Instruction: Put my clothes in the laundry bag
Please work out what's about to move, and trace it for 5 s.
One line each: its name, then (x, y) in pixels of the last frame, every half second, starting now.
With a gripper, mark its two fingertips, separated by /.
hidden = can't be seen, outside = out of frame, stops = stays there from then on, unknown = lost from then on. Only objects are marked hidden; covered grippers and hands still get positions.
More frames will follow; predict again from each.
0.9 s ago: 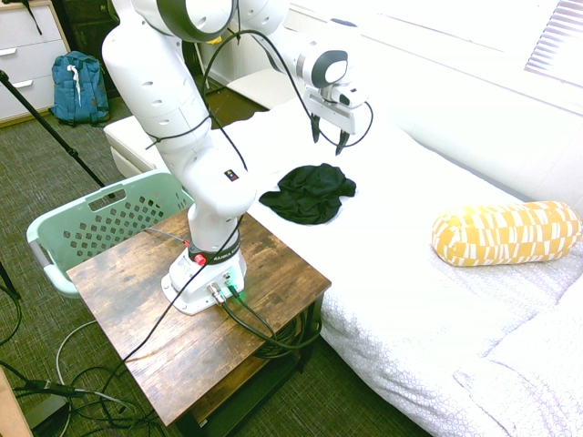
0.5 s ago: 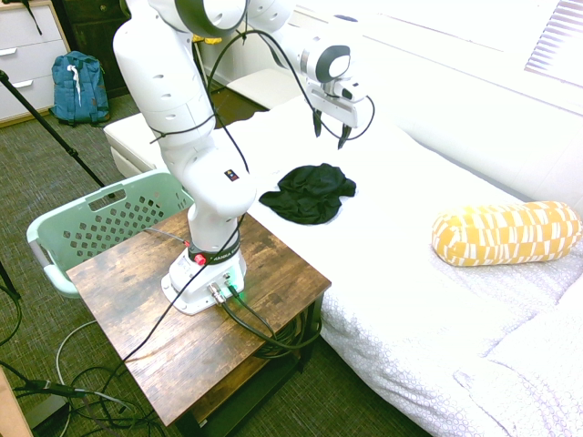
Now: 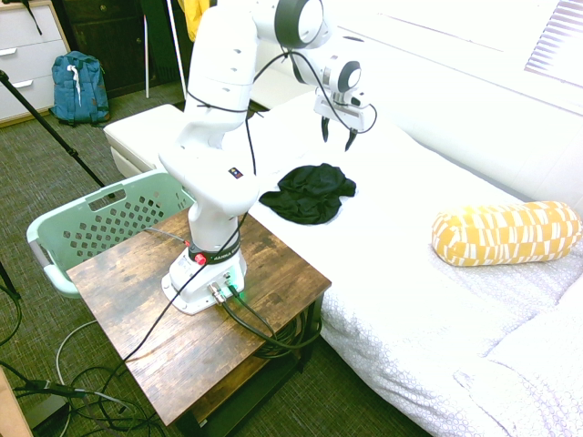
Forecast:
black garment: (309, 194) (309, 194) (309, 194) (308, 194) (308, 194) (308, 193) (307, 191) (302, 172) (266, 153) (195, 160) (154, 196)
robot gripper: (325, 142)/(346, 151) (326, 173)/(345, 182) (317, 186)/(335, 197) (310, 189)/(325, 200) (314, 193)/(320, 197) (315, 191)/(319, 194) (316, 176)/(321, 179) (308, 146)/(313, 149) (267, 119)/(273, 121) (193, 123)/(198, 124) (148, 162)/(154, 162)

